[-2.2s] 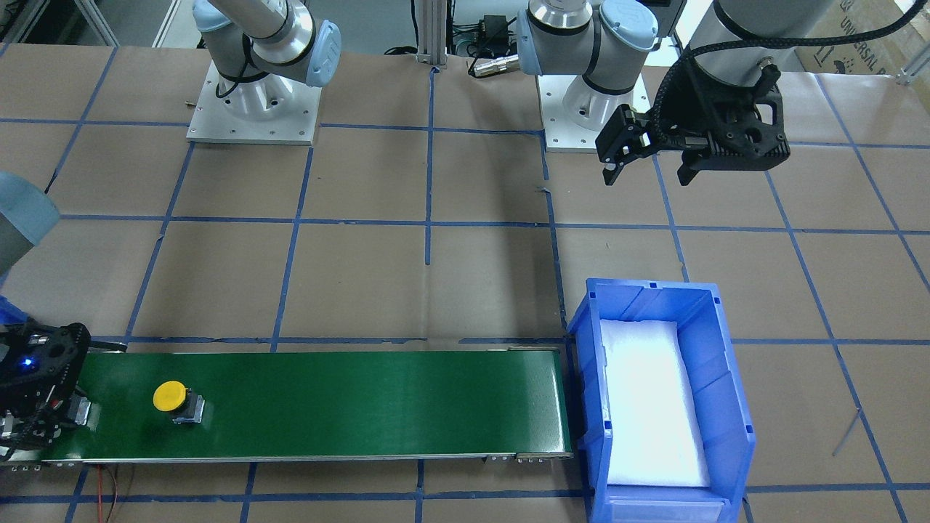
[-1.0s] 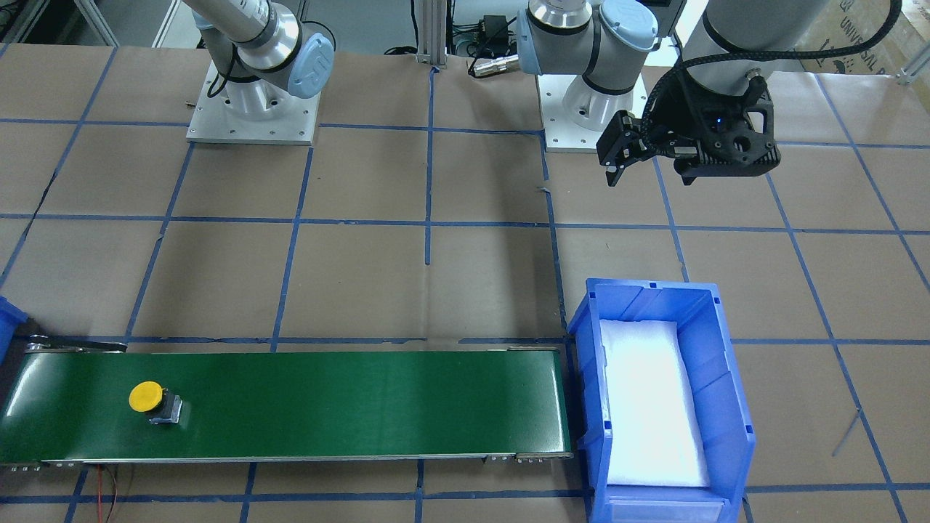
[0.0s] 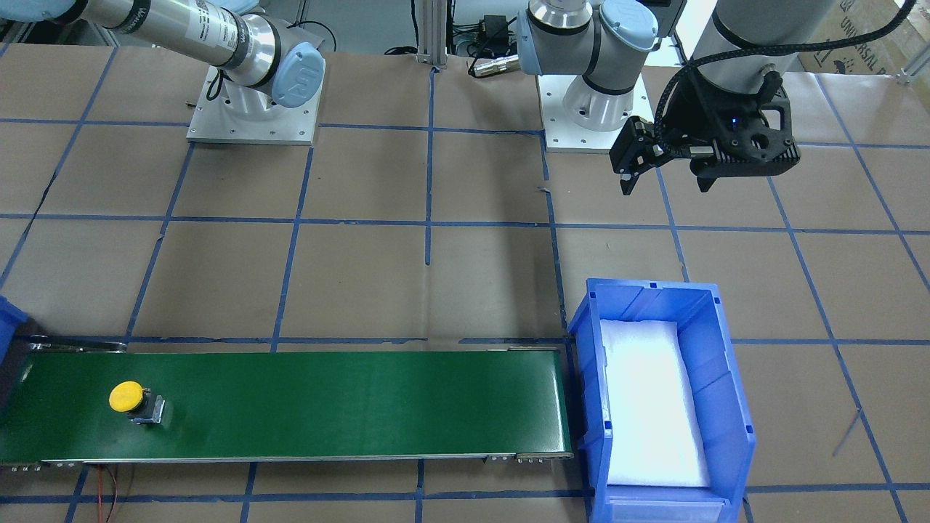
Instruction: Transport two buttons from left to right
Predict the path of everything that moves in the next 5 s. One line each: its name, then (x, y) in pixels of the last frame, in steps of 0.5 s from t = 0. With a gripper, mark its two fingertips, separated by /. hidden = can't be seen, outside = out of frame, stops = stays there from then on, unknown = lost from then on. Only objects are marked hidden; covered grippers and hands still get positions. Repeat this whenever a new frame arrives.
yellow push button: (137, 402) (128, 402) (119, 402) (111, 402) (98, 402) (90, 403) (82, 404) (73, 404) (58, 409) (41, 415) hidden
robot's right gripper: outside outside outside (34, 369)/(13, 435) (68, 373)/(47, 435) (73, 379)/(49, 441) (76, 383)/(51, 446) (78, 384)/(55, 447) (77, 390)/(55, 447) (65, 408)/(54, 437) outside

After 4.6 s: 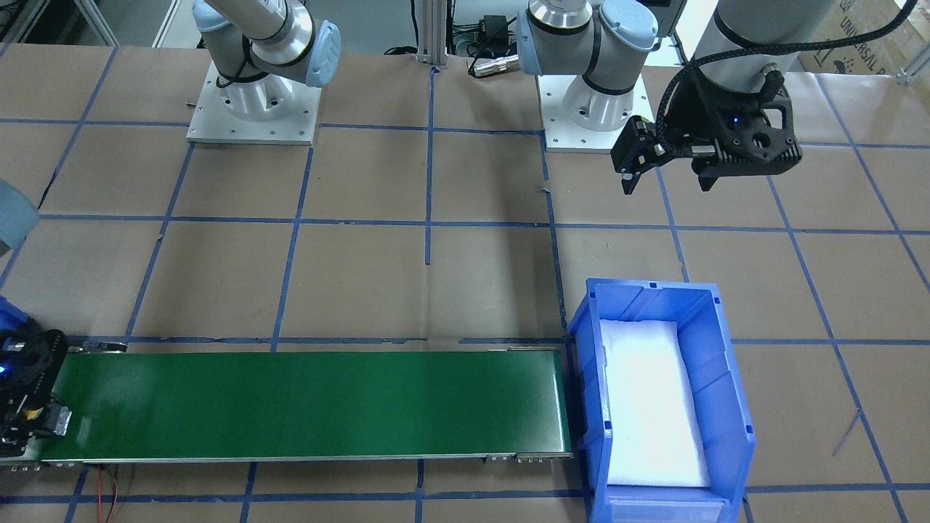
robot's right gripper: (57, 408)/(46, 438) outside outside outside outside outside outside (14, 140)/outside (127, 137)/(58, 184) (229, 158)/(161, 203) (255, 174)/(175, 205)

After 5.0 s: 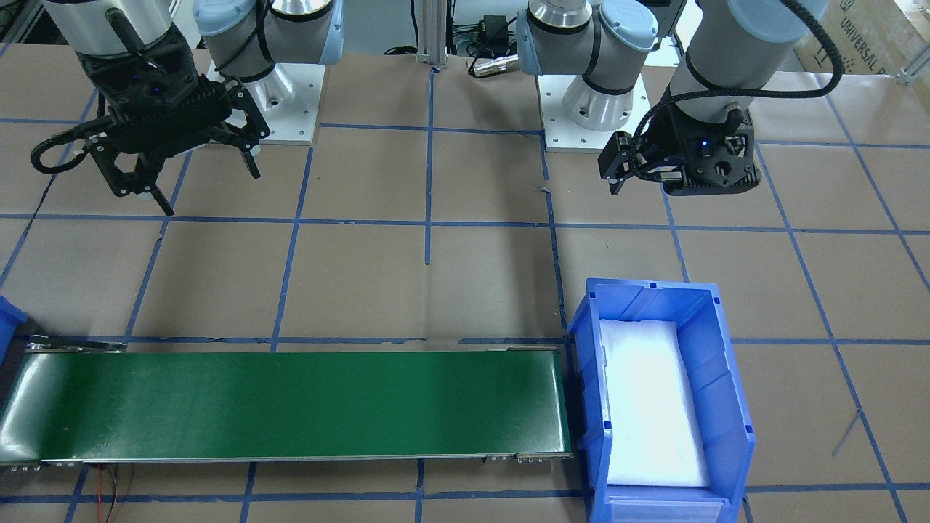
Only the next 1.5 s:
robot's right gripper: (255, 174)/(175, 206) (260, 177)/(177, 189) (258, 196)/(177, 203) (254, 212)/(175, 212)

